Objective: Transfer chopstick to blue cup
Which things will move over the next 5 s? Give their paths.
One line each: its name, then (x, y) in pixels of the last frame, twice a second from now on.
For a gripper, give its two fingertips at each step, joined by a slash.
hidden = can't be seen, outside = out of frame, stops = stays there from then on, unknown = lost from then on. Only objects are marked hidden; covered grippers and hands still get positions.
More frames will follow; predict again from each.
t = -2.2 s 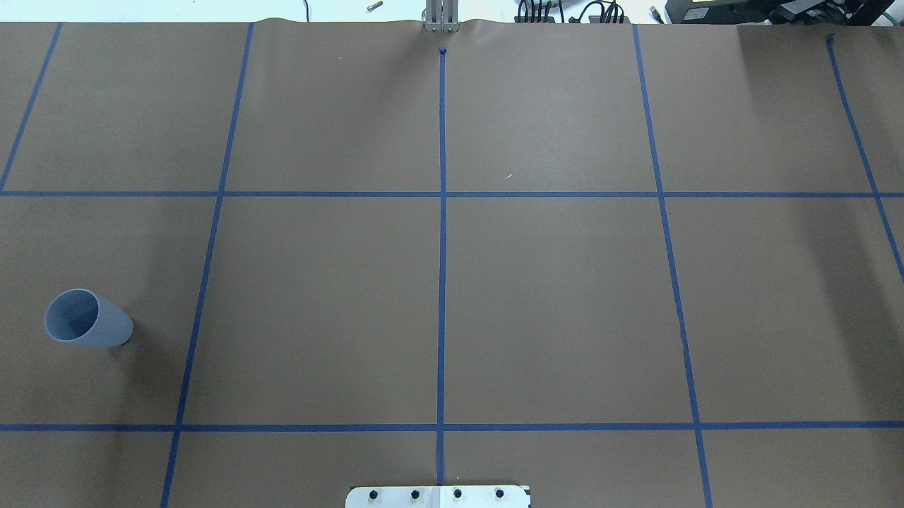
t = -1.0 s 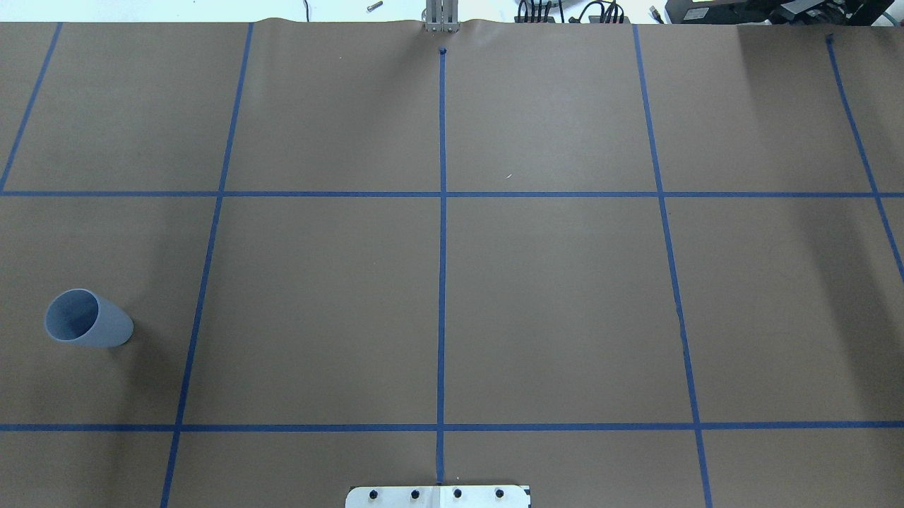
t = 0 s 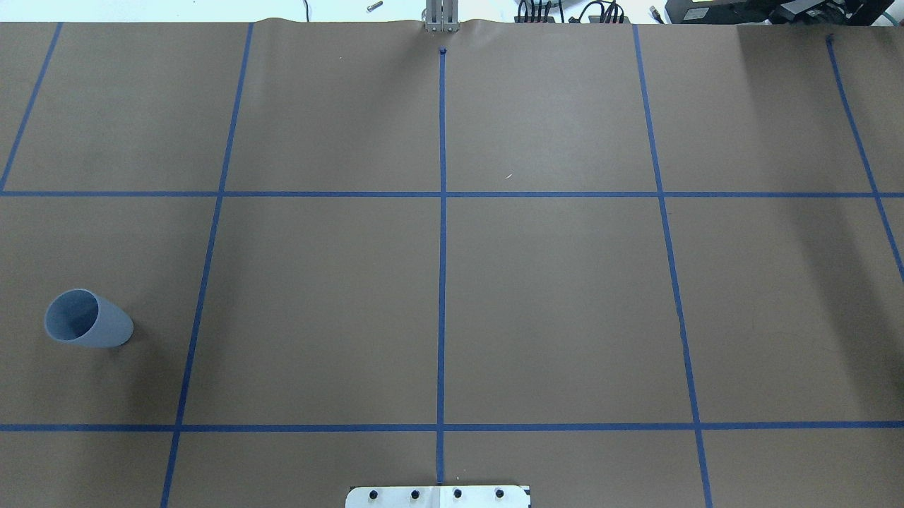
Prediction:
blue cup: (88, 319) (88, 319) (88, 319) (88, 319) (88, 319) (88, 319) (90, 319) (152, 270) (223, 214) (330, 186) (410, 189)
robot's left gripper: outside outside outside outside/(33, 291) (7, 302)/(62, 299) (26, 303)/(78, 301) (54, 313)/(87, 312) (77, 297)/(79, 297) (155, 218)/(158, 218) (308, 187)/(311, 187) (397, 190)/(399, 190)

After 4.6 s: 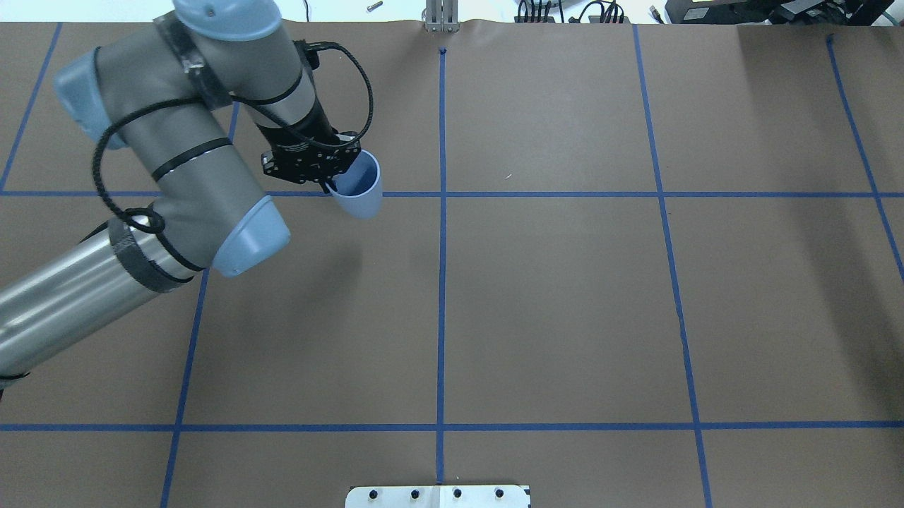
blue cup: (356, 183) (424, 191) (439, 203) (443, 213) stops
robot's left gripper: (333, 186)/(336, 186) (404, 191)/(407, 191) (414, 202)/(416, 202) (418, 213)/(421, 212) (391, 200)/(435, 191) (351, 156)/(407, 140) (323, 153)/(381, 136) (317, 157)/(374, 139) (312, 160)/(369, 143) stops

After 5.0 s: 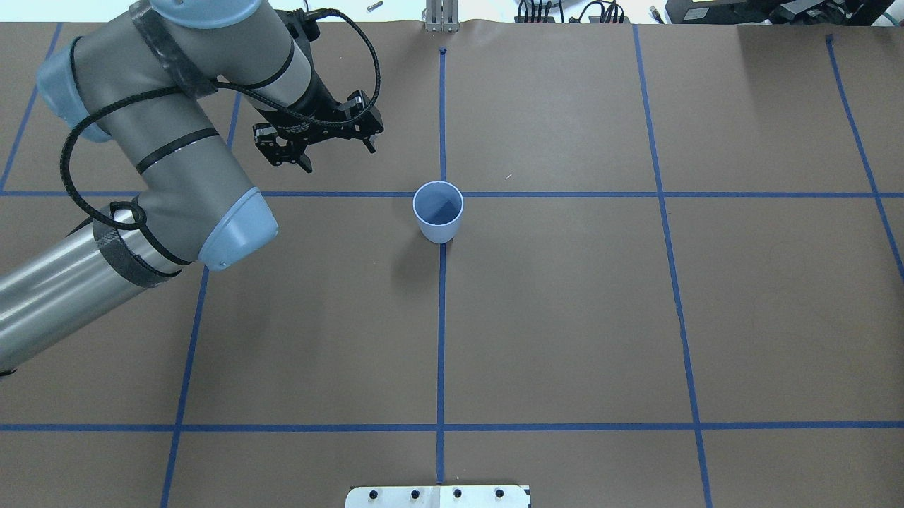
pink chopstick: hidden hidden hidden hidden hidden hidden hidden (822, 31) (701, 69) (578, 116) (475, 202)
robot's left gripper: (312, 165)/(370, 147) (309, 167)/(366, 149) (308, 167)/(365, 150) (307, 168)/(364, 150) (302, 169)/(360, 152) (292, 174)/(350, 158) (219, 137)/(278, 130) (111, 89)/(169, 89) (19, 56)/(74, 60) outside/(39, 58) outside/(35, 62)
robot's right gripper: outside outside outside outside outside outside outside outside (721, 31)/(728, 33) (555, 146)/(562, 146) (472, 212)/(479, 212)

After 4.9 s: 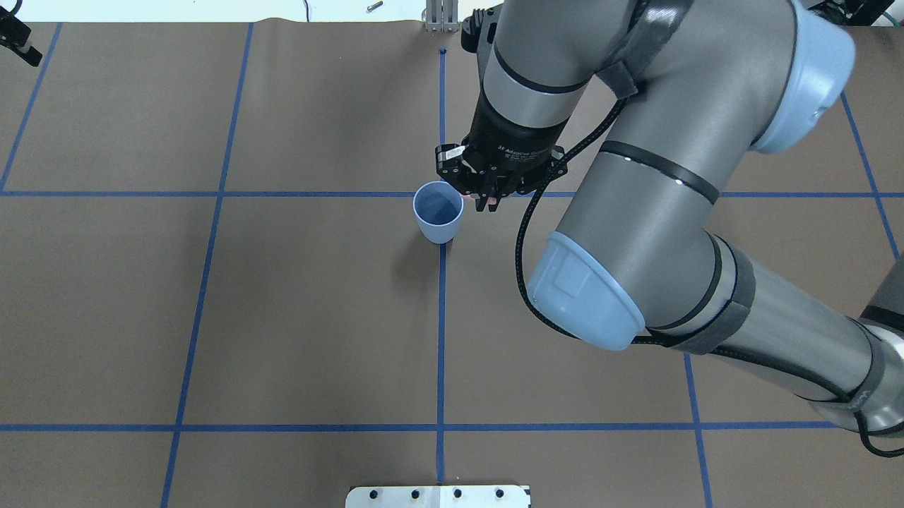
pink chopstick: (482, 199) (455, 212) (450, 213) (448, 213) (447, 214) (448, 220) stops
robot's left gripper: outside/(35, 61) outside/(34, 64) outside/(34, 66) outside/(34, 67) outside/(34, 67) outside/(34, 67) outside/(35, 64) outside/(28, 71) outside/(10, 95) outside outside
robot's right gripper: (481, 205)/(488, 205) (453, 216)/(460, 216) (448, 216)/(454, 216) (442, 214)/(448, 213) (442, 213)/(448, 213) (434, 211)/(458, 210) (440, 170)/(503, 175) (598, 130)/(661, 137) (766, 110)/(826, 100) (897, 152)/outside outside

